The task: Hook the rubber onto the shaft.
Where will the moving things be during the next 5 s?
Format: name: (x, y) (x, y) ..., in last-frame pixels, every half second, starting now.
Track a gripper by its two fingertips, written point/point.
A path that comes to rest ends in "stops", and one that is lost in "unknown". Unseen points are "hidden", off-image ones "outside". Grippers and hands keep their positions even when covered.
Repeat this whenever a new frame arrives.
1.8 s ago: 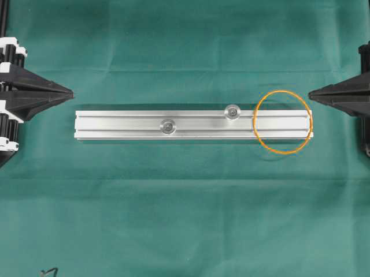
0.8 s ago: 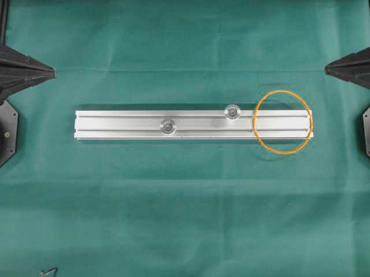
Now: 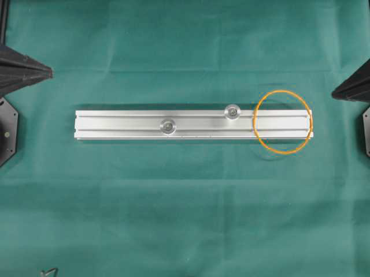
right gripper: (332, 93)/(332, 96) (343, 101)/(344, 104) (341, 95)/(345, 119) (339, 89)/(344, 128) (336, 91)/(342, 133) (329, 100)/(335, 143) (315, 107)/(319, 153) (299, 118)/(302, 166) (287, 128)/(289, 176) (283, 128)/(285, 177) (280, 135)/(282, 174)

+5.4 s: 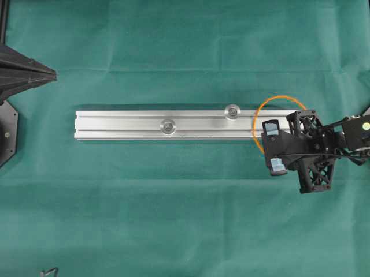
orange rubber ring: (282, 128) (280, 127) (279, 126) (276, 104) (261, 103) (238, 103) (234, 107) (235, 113) (235, 119) (233, 124) (233, 127)
right gripper: (284, 155)/(284, 158) (285, 150)/(286, 153) (287, 145)/(287, 149) (284, 129)/(284, 133) (267, 129)/(268, 132) (242, 129)/(243, 132) (238, 132)/(239, 136) (241, 138)/(241, 141) (242, 143)/(242, 147) (242, 147)/(242, 150) (242, 151)/(243, 155)

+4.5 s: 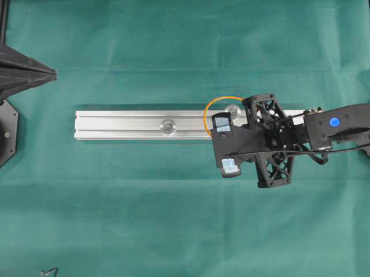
orange rubber ring: (233, 123) (233, 127) (233, 130) (234, 134) (233, 135) (233, 137) (230, 137) (225, 135) (219, 133) (214, 128) (208, 124)
right gripper: (242, 147)/(242, 150) (242, 151)/(243, 155) (243, 156)/(243, 159) (243, 160)/(244, 164) (241, 163)/(242, 166) (239, 165)/(240, 169) (233, 165)/(233, 168) (222, 161)/(222, 164) (202, 156)/(202, 159) (191, 146)/(190, 150) (181, 136)/(179, 139)

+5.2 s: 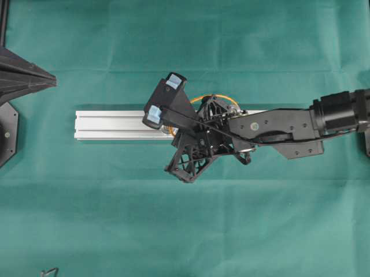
orange rubber ring: (206, 122) (202, 123) (199, 123) (197, 122) (195, 122) (193, 122) stops
left gripper: (56, 78)/(56, 84) (56, 78)/(56, 84) (56, 78)/(56, 84) (56, 78)/(56, 84) (56, 78)/(56, 84) (56, 78)/(56, 84) (56, 78)/(56, 84) (66, 85)/(66, 91) stops
right gripper: (177, 132)/(175, 134) (168, 132)/(166, 134) (161, 131)/(159, 133) (158, 129)/(156, 132) (154, 129)/(152, 132) (151, 129)/(149, 132) (150, 129)/(148, 132) stops

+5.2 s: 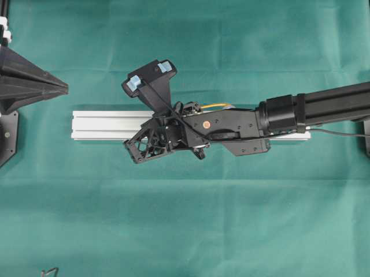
right gripper: (149, 128)/(146, 130) (149, 128)/(146, 130) (149, 130)/(147, 132) (149, 132)/(147, 134) (149, 133)/(147, 135) (153, 137)/(150, 139) (162, 139)/(160, 141) (170, 139)/(168, 142) (175, 140)/(173, 142) stops

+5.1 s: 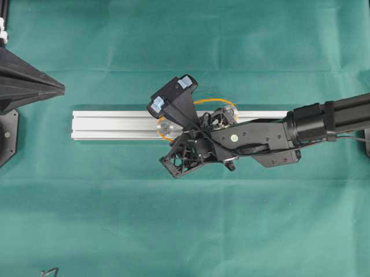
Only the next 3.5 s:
right gripper: (178, 140)/(176, 143) (189, 130)/(165, 148) (199, 119)/(166, 144) (217, 110)/(184, 137) (244, 107)/(213, 136) (271, 103)/(241, 134) (290, 99)/(263, 132) (301, 96)/(277, 130)

